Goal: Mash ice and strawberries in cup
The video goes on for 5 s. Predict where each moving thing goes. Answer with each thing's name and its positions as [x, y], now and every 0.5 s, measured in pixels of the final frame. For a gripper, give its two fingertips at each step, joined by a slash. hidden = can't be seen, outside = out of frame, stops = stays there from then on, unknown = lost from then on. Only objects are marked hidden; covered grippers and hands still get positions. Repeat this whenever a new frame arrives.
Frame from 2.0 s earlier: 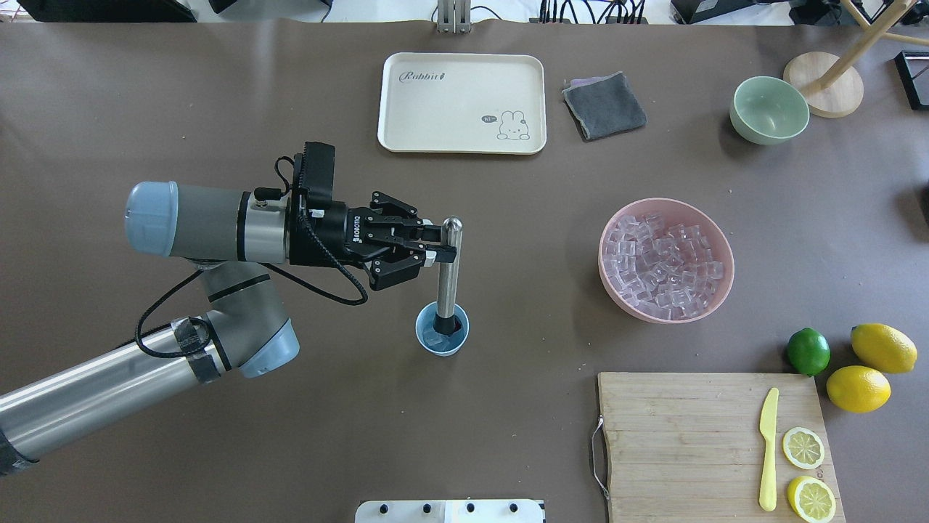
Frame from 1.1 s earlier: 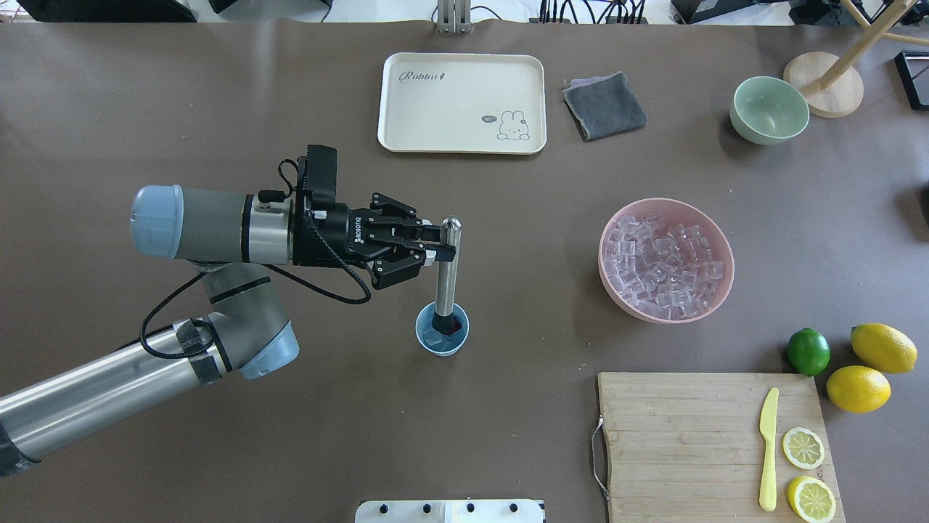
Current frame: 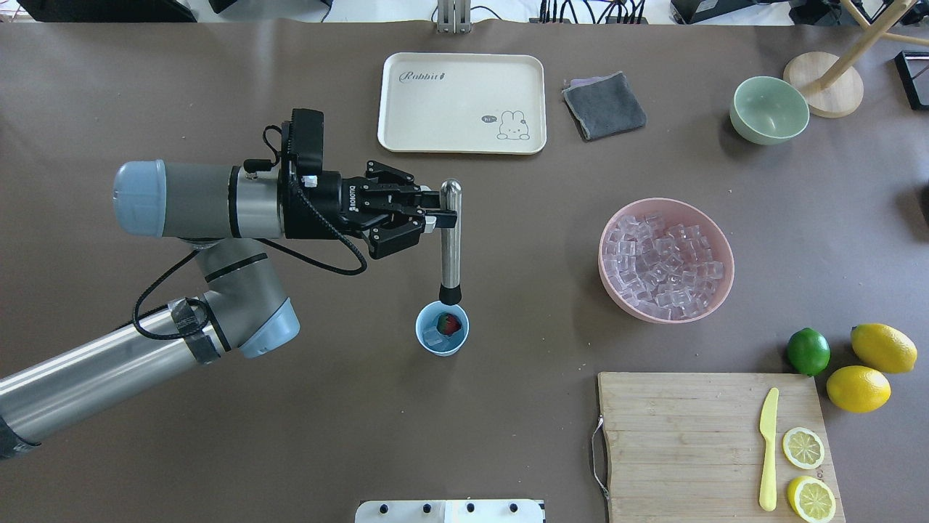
steel muddler with black tip: [451, 243] [444, 235] [440, 247] [439, 262] [441, 269] [444, 274] [449, 280] [445, 278] [441, 269] [412, 217] [320, 113]
robot's left gripper: [452, 202]/[456, 218] [445, 191]/[448, 206] [441, 207]/[444, 223] [440, 222]/[443, 237] [443, 229]/[445, 245] [447, 237]/[450, 253] [454, 246]/[458, 261] [447, 239]/[450, 255] [441, 236]/[445, 251] [411, 174]/[415, 187] [314, 61]/[320, 68]

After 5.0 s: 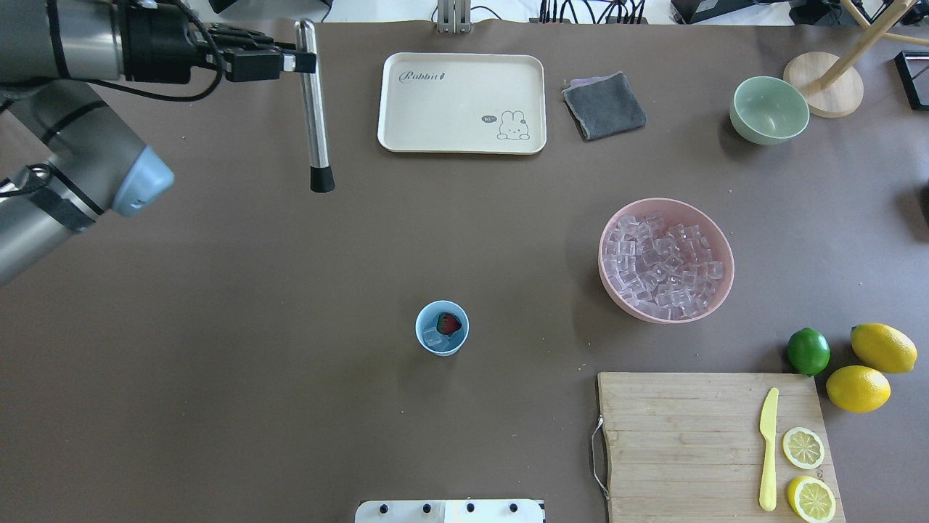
steel muddler with black tip: [314, 106] [123, 76] [9, 106] hidden hidden hidden hidden hidden hidden hidden hidden
robot's left gripper: [304, 56]/[310, 63] [103, 27]/[110, 28] outside outside outside outside outside outside outside outside outside
robot's right gripper: outside [904, 89]/outside [857, 88]/[928, 60] [835, 89]/[905, 59] [826, 94]/[893, 64] [821, 93]/[889, 61] [812, 87]/[880, 53] stops

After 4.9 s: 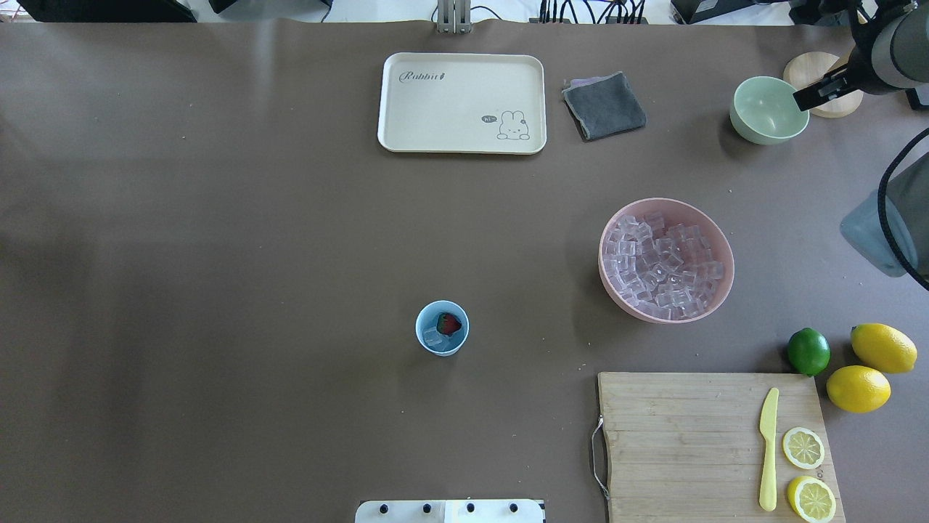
robot's right gripper: [810, 94]/[877, 60] [814, 91]/[881, 58] [866, 77]/outside [914, 83]/outside outside outside outside outside outside outside outside

